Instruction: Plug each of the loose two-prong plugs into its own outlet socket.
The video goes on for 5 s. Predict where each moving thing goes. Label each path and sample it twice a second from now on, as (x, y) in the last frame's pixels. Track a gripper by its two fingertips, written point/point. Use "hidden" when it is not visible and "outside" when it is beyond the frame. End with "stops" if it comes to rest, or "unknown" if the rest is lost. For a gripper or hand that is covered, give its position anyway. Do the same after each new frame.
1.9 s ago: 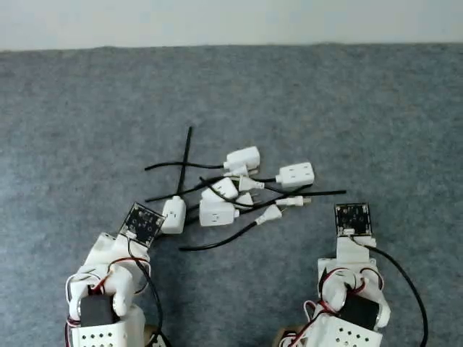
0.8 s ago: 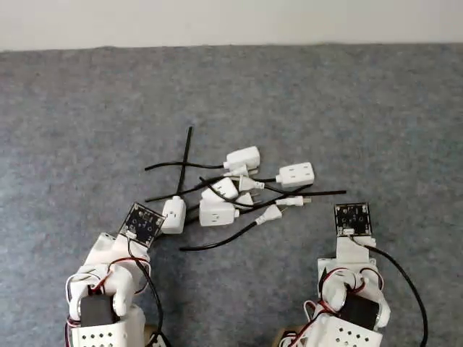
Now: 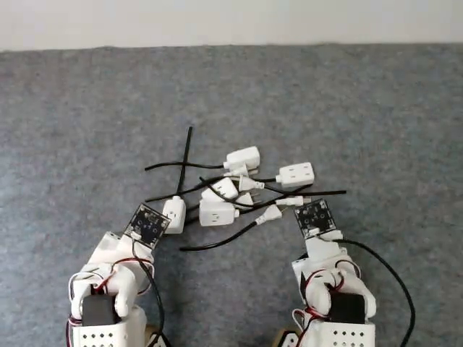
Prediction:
left gripper: (129, 253)/(135, 256) (120, 244)/(127, 247) (116, 230)/(124, 231) (120, 200)/(129, 198) (150, 216)/(173, 218) (166, 228)/(187, 231) (143, 211)/(161, 209) (134, 203)/(155, 198) (140, 206)/(160, 205) (139, 205)/(156, 205) (138, 204)/(153, 206)
right gripper: (309, 256)/(316, 254) (310, 239)/(317, 236) (319, 226)/(327, 224) (328, 212)/(335, 210) (326, 224)/(333, 225) stops

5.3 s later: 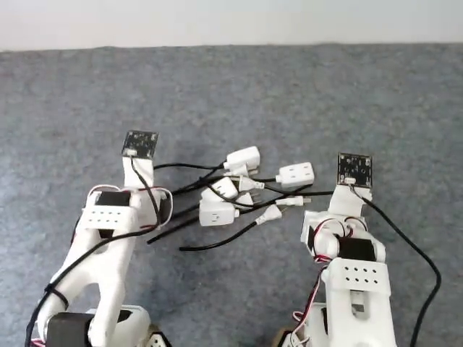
white outlet socket with black cord: hidden hidden (143, 197) (143, 193) (142, 192) (142, 192) (142, 192) (145, 197) (149, 203) (161, 179) (195, 205)
white outlet socket with black cord: (242, 158) (242, 158) (242, 158) (242, 158) (242, 158) (242, 158) (242, 158) (242, 158) (242, 158) (241, 145) (242, 144)
left gripper: (137, 203)/(150, 206) (134, 193)/(146, 195) (131, 183)/(143, 184) (132, 180)/(143, 181) (124, 182)/(138, 192) (127, 182)/(138, 202) (137, 179)/(158, 204) (147, 183)/(162, 202) (157, 186)/(166, 200) (165, 160)/(175, 165) (197, 184)/(207, 187)

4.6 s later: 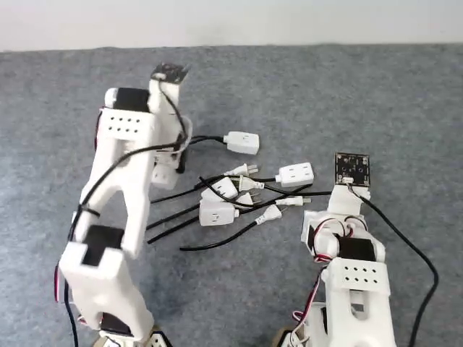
white outlet socket with black cord: (166, 172) (203, 213) (227, 244) (233, 255) (205, 240) (190, 235) (182, 232) stops
white plug with black cord: (292, 201) (292, 201) (295, 210) (297, 216) (297, 216) hidden hidden hidden hidden hidden hidden
left gripper: (168, 154)/(178, 158) (205, 192)/(214, 195) (227, 222)/(236, 224) (231, 233)/(241, 235) (200, 220)/(210, 221) (183, 217)/(193, 216) (175, 215)/(185, 213) stops
right gripper: (326, 225)/(333, 226) (327, 225)/(334, 226) (327, 225)/(334, 226) (327, 225)/(334, 226) (327, 225)/(334, 226) (305, 220)/(313, 221) (283, 231)/(291, 229) (274, 233)/(281, 224) (269, 231)/(272, 216) (264, 229)/(264, 208) (262, 227)/(261, 210)

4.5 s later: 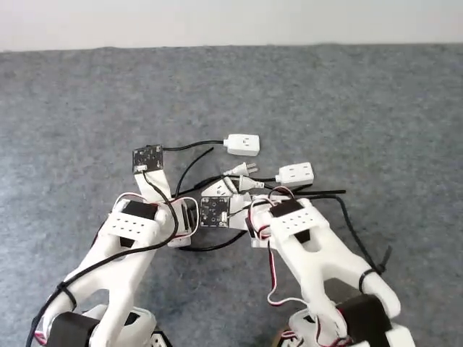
white outlet socket with black cord: (179, 230) (179, 230) (179, 230) (179, 230) (189, 237) (223, 249) (240, 258) (239, 260) (243, 253) (244, 245) (241, 239)
white outlet socket with black cord: hidden hidden hidden hidden (219, 213) (230, 215) (236, 215) hidden hidden hidden hidden
left gripper: (171, 213)/(182, 211) (171, 213)/(182, 212) (171, 213)/(182, 213) (171, 213)/(182, 213) (184, 220)/(194, 221) (219, 231)/(229, 232) (237, 238)/(246, 240) (241, 237)/(250, 239) (244, 230)/(253, 232) (243, 223)/(252, 225) (240, 216)/(249, 218)
right gripper: (264, 229)/(264, 208) (262, 227)/(261, 210) (261, 225)/(259, 213) (259, 223)/(256, 215) (276, 214)/(279, 208) (300, 206)/(307, 203) (307, 204)/(314, 203) stops

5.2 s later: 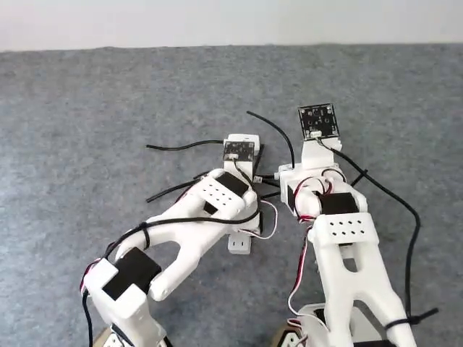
white outlet socket with black cord: (240, 237) (238, 239) (236, 240) (242, 243) hidden (235, 227) (238, 234) (238, 235) hidden (238, 235) (238, 235)
left gripper: (239, 213)/(248, 215) (239, 216)/(248, 218) (240, 219)/(249, 222) (244, 220)/(253, 223) (236, 211)/(245, 211) (232, 208)/(242, 207) (234, 216)/(262, 227) (234, 222)/(289, 250) (220, 228)/(279, 249) (185, 236)/(247, 239) (148, 249)/(207, 240)
right gripper: (305, 207)/(313, 206) (306, 206)/(313, 206) (307, 206)/(314, 205) (311, 206)/(318, 205) (311, 206)/(318, 205) (311, 206)/(318, 205) (310, 206)/(318, 205) (310, 206)/(318, 205) (310, 207)/(318, 206) (310, 211)/(317, 210) (308, 222)/(315, 220)

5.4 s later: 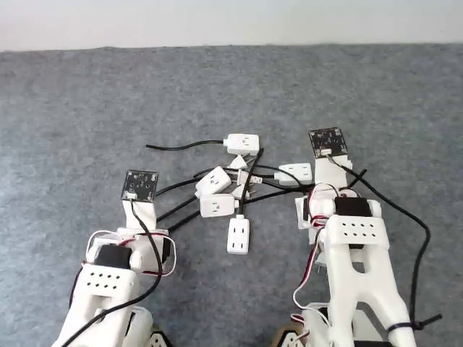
white plug with black cord: (323, 254) (323, 254) (323, 254) (331, 259) stops
left gripper: (153, 250)/(163, 252) (142, 248)/(152, 250) (132, 246)/(140, 248) stops
right gripper: (316, 223)/(323, 221) (315, 227)/(323, 225) (314, 231)/(322, 228) (327, 234)/(340, 231) (322, 228)/(336, 225) (319, 226)/(334, 224) (314, 228)/(328, 225) (314, 223)/(327, 220) stops

